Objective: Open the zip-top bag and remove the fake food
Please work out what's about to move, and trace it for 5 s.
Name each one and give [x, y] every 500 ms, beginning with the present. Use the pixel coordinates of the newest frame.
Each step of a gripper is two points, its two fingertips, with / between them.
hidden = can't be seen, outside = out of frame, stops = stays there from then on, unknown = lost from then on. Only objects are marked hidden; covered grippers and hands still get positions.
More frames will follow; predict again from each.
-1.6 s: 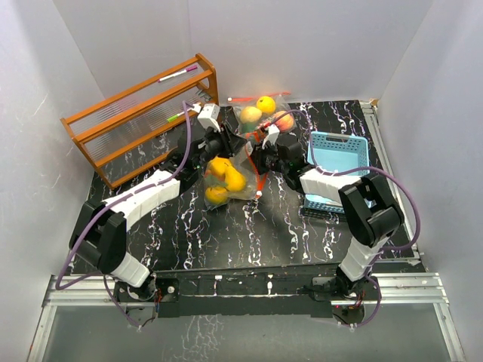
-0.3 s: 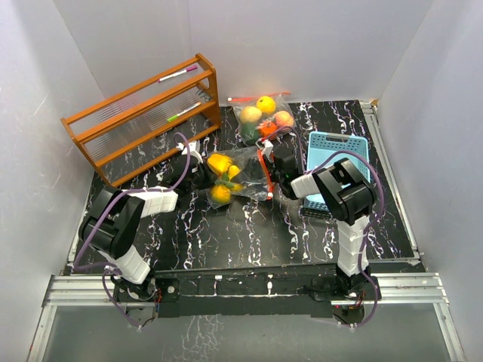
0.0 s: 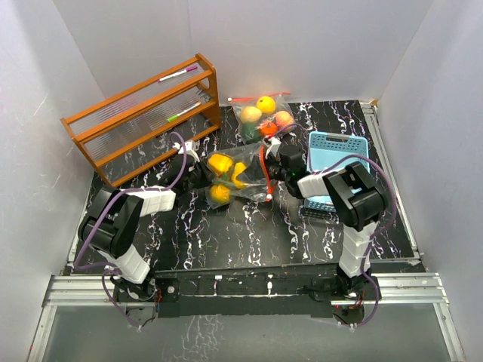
clear zip-top bag with orange zipper: [239, 175] [264, 165] [285, 157] [283, 157] [274, 160] [270, 165] [261, 171] [259, 173] [267, 172] [265, 172] [259, 173]
yellow pear: [240, 175] [284, 162] [320, 152] [314, 152] [296, 149] [294, 150] [311, 148] [325, 155] [322, 173] [321, 177] [321, 177]
yellow bell pepper: [220, 163] [250, 155] [274, 148] [273, 148] [270, 150] [264, 153] [251, 158] [245, 161] stops
orange-green mango: [220, 194] [244, 183] [264, 173] [261, 173] [256, 174] [253, 179] [245, 187] [242, 192] [247, 192] [245, 192] [242, 192]
red berry sprig with green leaves: [223, 180] [250, 170] [272, 161] [270, 161] [264, 162] [259, 167] [251, 173] [246, 176] stops
robot's left gripper: [214, 174]/[215, 174] [212, 174]/[213, 173] [213, 174]/[214, 174] [237, 155]/[241, 154] [267, 150]/[273, 149] [263, 163]/[268, 162] [243, 172]/[248, 171] [233, 169]/[239, 168] stops
robot's right gripper: [239, 176]/[248, 174] [282, 146]/[297, 146] [315, 148]/[330, 152] [308, 149]/[323, 153] [287, 150]/[302, 151] [285, 151]/[301, 152] [310, 141]/[326, 145] [323, 148]/[344, 158] [320, 149]/[328, 152] [296, 160]/[302, 161] [272, 161]/[277, 160]

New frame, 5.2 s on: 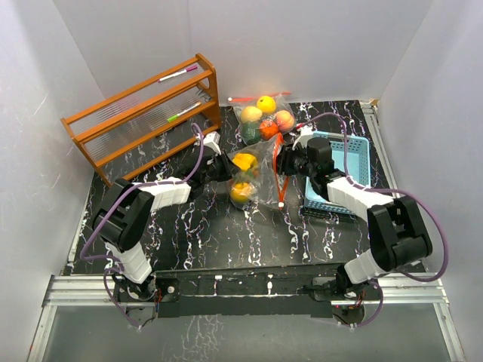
clear zip-top bag with orange zipper: [258, 173] [254, 173] [250, 173] [247, 174] [245, 174] [244, 175] [244, 175] [243, 175] stops
orange-green mango: [241, 192] [238, 192] [235, 192] [233, 195] [233, 197] [232, 197] stops
robot's left gripper: [238, 169]/[240, 169] [241, 161]/[246, 161] [240, 163]/[252, 164] [238, 169]/[246, 170] [246, 180]/[255, 182] [240, 175]/[254, 177] [236, 173]/[249, 175] [240, 178]/[241, 179] [248, 174]/[249, 175] [252, 167]/[253, 167] [251, 165]/[252, 165]
robot's right gripper: [268, 163]/[274, 162] [245, 171]/[253, 168] [241, 166]/[252, 163] [236, 168]/[248, 164] [234, 165]/[246, 161] [235, 163]/[247, 159] [234, 162]/[246, 158] [233, 160]/[245, 157] [235, 172]/[244, 170] [239, 172]/[241, 172] [227, 174]/[243, 170]

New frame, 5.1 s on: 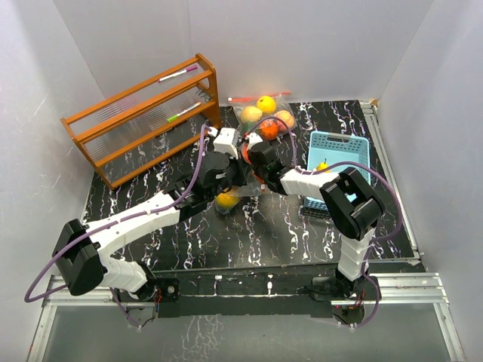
clear zip-top bag with orange zipper: [239, 177] [237, 177] [241, 175] [243, 174] [240, 175] [244, 173] [246, 171] [256, 175] stops
yellow bell pepper: hidden hidden hidden hidden hidden hidden [253, 165] [263, 179] [261, 177] stops
orange-green mango: [227, 199] [224, 199] [229, 196] [234, 192] [231, 193] [231, 189] [232, 186] [244, 191] stops
red berry sprig with green leaves: hidden hidden hidden hidden hidden hidden [246, 161] [251, 153] [279, 126] hidden hidden
robot's left gripper: [251, 165]/[252, 165] [250, 166]/[251, 167] [247, 164]/[248, 164] [242, 165]/[244, 165] [244, 165]/[245, 165] [243, 163]/[244, 163] [233, 161]/[234, 160] [242, 166]/[243, 166] [240, 169]/[241, 169] [237, 173]/[238, 173] [237, 173]/[238, 172]
robot's right gripper: [228, 177]/[241, 174] [237, 175]/[239, 175] [244, 163]/[248, 162] [233, 179]/[247, 176] [238, 181]/[240, 181] [245, 170]/[247, 170] [255, 162]/[257, 161] [245, 148]/[247, 148] [261, 119]/[263, 118] [333, 121]/[336, 121] [318, 134]/[338, 138]

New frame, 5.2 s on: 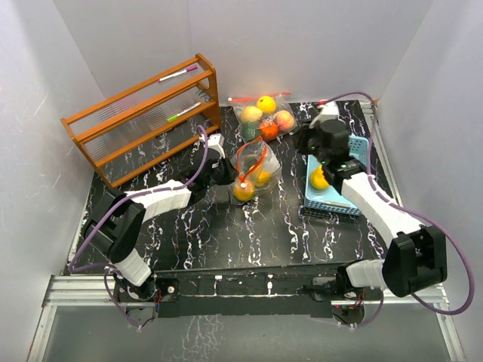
clear zip-top bag with orange zipper: [255, 171] [253, 170] [250, 168] [249, 167] [250, 166] [251, 164] [252, 161] [254, 161] [258, 162] [262, 162] [265, 162]
yellow bell pepper: [260, 176] [257, 173] [253, 168] hidden hidden hidden hidden hidden [263, 160] [267, 159] [269, 158]
orange-green mango: [243, 191] [240, 187] [236, 182] [235, 179] [236, 177] [237, 174] [240, 171] [241, 170] [245, 170] [250, 169] [256, 168]
robot's left gripper: [237, 172]/[238, 172] [235, 170]/[237, 170] [240, 161]/[241, 161] [226, 164]/[232, 164] [219, 180]/[220, 180] [231, 184]/[232, 183] [235, 183]/[236, 183] [236, 184]/[237, 183] [236, 178]/[237, 178] [238, 159]/[247, 158] [246, 162]/[250, 162]
robot's right gripper: [290, 136]/[295, 136] [242, 148]/[246, 147] [252, 174]/[256, 174] [238, 174]/[241, 173] [235, 171]/[245, 170] [237, 170]/[253, 170] [244, 164]/[247, 164] [244, 157]/[261, 155] [262, 166]/[265, 166] [270, 166]/[273, 166] [274, 166]/[277, 166]

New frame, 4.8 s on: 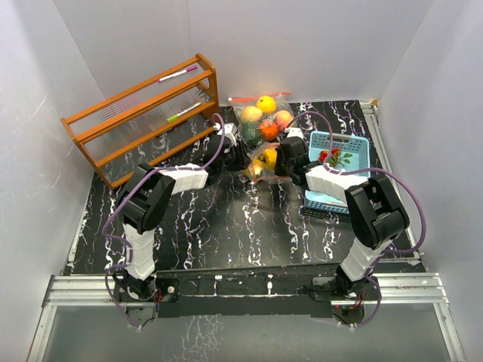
yellow bell pepper: [269, 158] [265, 155] [259, 150] [257, 149] [258, 149] [258, 149] stops
orange-green mango: [254, 168] [258, 168] [261, 168] [262, 166] [262, 165] [261, 165] [259, 168] [263, 167] [269, 161] [275, 155] [298, 145]
robot's left gripper: [243, 161]/[250, 160] [247, 177]/[250, 176] [247, 186]/[248, 186] [247, 186]/[248, 186] [248, 186]/[249, 186] [248, 187]/[249, 187] [248, 187]/[249, 187] [247, 187]/[248, 186] [243, 185]/[244, 185] [239, 183]/[240, 182] [237, 181]/[238, 181]
robot's right gripper: [276, 167]/[278, 167] [266, 165]/[271, 165] [251, 169]/[268, 168] [251, 175]/[264, 174] [248, 170]/[267, 166] [249, 165]/[264, 160] [252, 161]/[264, 158] [248, 171]/[265, 166] [251, 160]/[268, 156] [258, 156]/[277, 150] [284, 140]/[305, 137]

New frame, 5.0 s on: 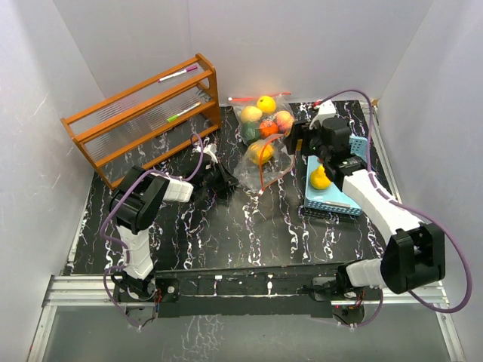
orange-green mango: [300, 144] [316, 147] [332, 150] [334, 154] [331, 162] [329, 167] hidden hidden hidden hidden hidden
red berry sprig with green leaves: hidden hidden [329, 160] [330, 159] [333, 158] [337, 156] [342, 155] stops
robot's right gripper: [286, 139]/[307, 137] [322, 146]/[341, 153] [325, 146]/[343, 154] [325, 150]/[343, 158] [323, 150]/[346, 160] [297, 149]/[317, 154] [274, 148]/[291, 149] [275, 139]/[294, 138] [277, 146]/[288, 146] [277, 149]/[284, 149] [276, 150]/[283, 150]

